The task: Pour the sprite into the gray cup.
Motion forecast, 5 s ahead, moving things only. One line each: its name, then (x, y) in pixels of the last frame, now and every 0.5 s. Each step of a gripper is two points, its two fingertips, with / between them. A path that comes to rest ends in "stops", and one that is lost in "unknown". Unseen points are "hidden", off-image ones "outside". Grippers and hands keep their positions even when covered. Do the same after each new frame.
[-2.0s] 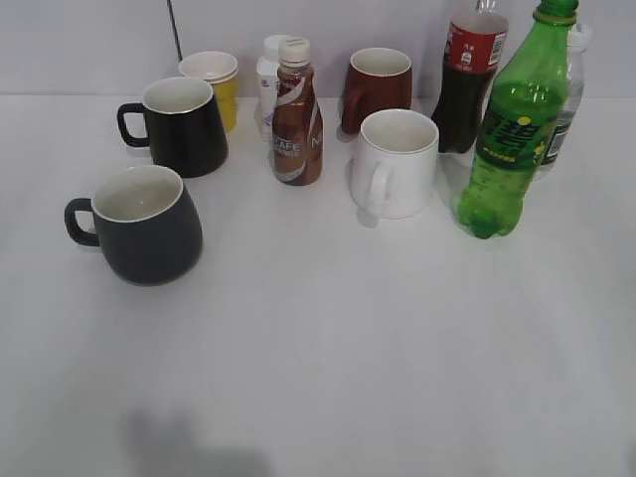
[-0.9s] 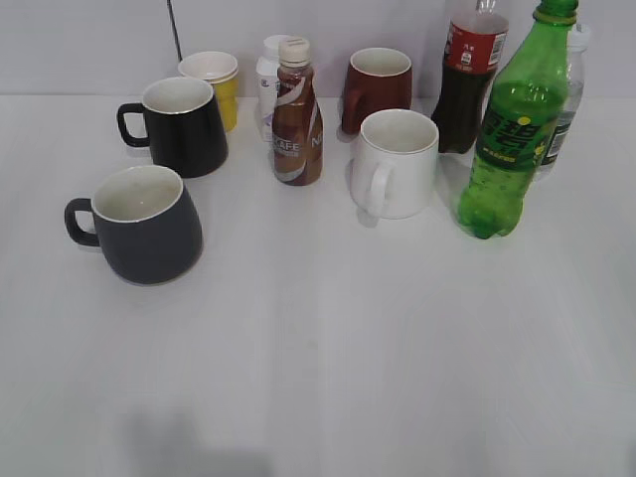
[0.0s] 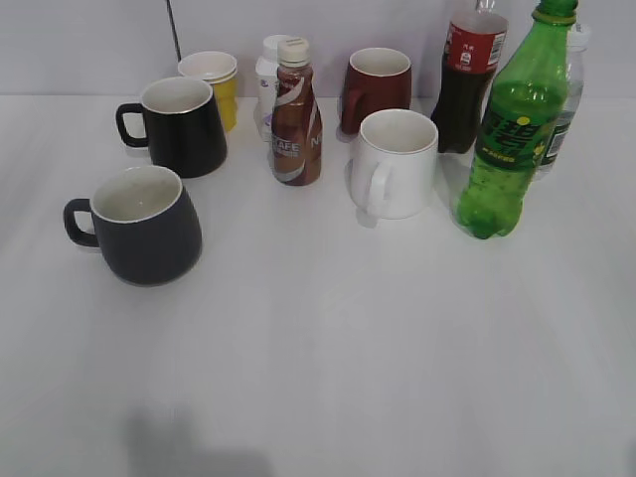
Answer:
gray mug: (142, 225) (142, 225) (142, 225) (146, 226) (161, 222) (151, 187) (152, 185) (154, 186) (186, 198) (233, 215) (261, 212)
green sprite bottle: (516, 126) (516, 126) (516, 126) (516, 126) (516, 126) (516, 126) (516, 126) (517, 126) (498, 108) (466, 80) (451, 68)
robot's left gripper: outside outside (34, 227)/(64, 237) (75, 204)/(99, 213) (118, 195)/(121, 197) (102, 148)/(106, 150) (106, 146)/(110, 148) (108, 147)/(111, 149) (139, 162)/(142, 165) (182, 172)/(185, 175) (227, 157)/(231, 161)
robot's right gripper: outside outside outside outside outside outside (599, 147)/outside (515, 175)/(586, 163) (479, 132)/(528, 131) (445, 115)/(483, 88) (409, 98)/(427, 44)

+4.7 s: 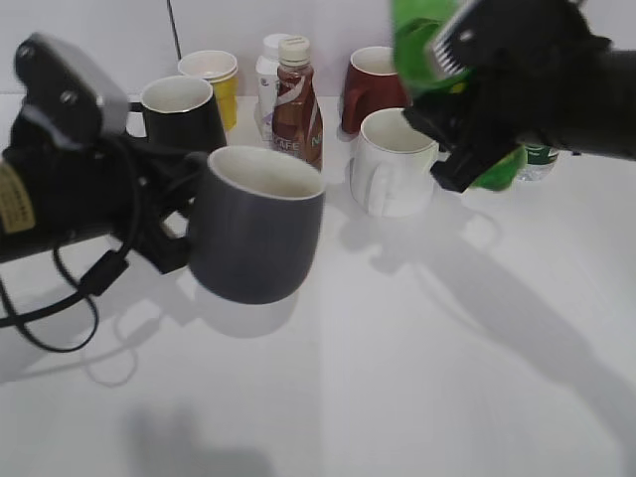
gray mug: (250, 222) (267, 206) (277, 196) (278, 195) (278, 196) (278, 197) (278, 199) (246, 199) (202, 200) (169, 202) (171, 208)
green sprite bottle: (455, 70) (448, 67) (442, 52) (438, 32) (435, 25) (435, 21) (437, 53) (469, 70) (511, 78) (545, 84) (545, 84)
robot's left gripper: (211, 167)/(214, 170) (233, 148)/(236, 151) (232, 121)/(236, 125) (238, 124)/(242, 128) (238, 124)/(242, 128) (239, 125)/(242, 129) (238, 126)/(241, 130) (199, 102)/(203, 105) (106, 105)/(110, 107) (115, 182)/(119, 183) (114, 208)/(122, 211)
robot's right gripper: (415, 111)/(446, 70) (412, 97)/(423, 41) (406, 53)/outside (408, 46)/outside (408, 36)/outside (408, 35)/outside (410, 78)/(416, 20) (418, 47)/(460, 15) (500, 78)/(544, 67) stops

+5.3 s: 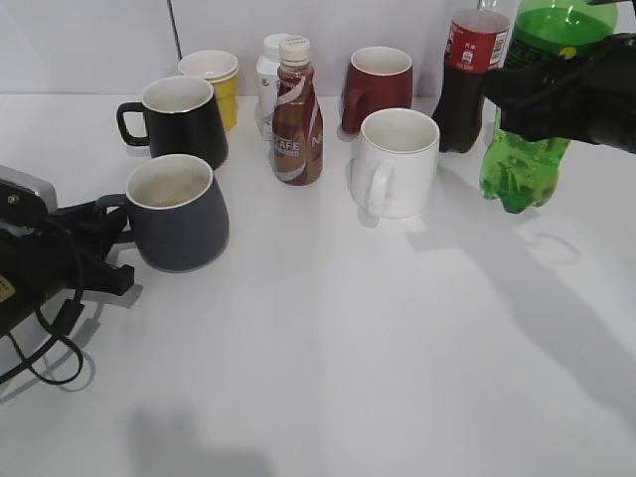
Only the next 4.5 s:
green sprite bottle: (545, 84) (561, 80) (555, 143) (541, 146) stops
robot's left gripper: (106, 212)/(125, 218) (81, 213)/(108, 223) (63, 196)/(92, 207) (60, 186)/(89, 197) outside/(12, 141) outside stops
robot's right gripper: (499, 79)/(544, 70) (524, 73)/(568, 69) (509, 155)/(549, 150) (487, 154)/(549, 140) outside outside stops

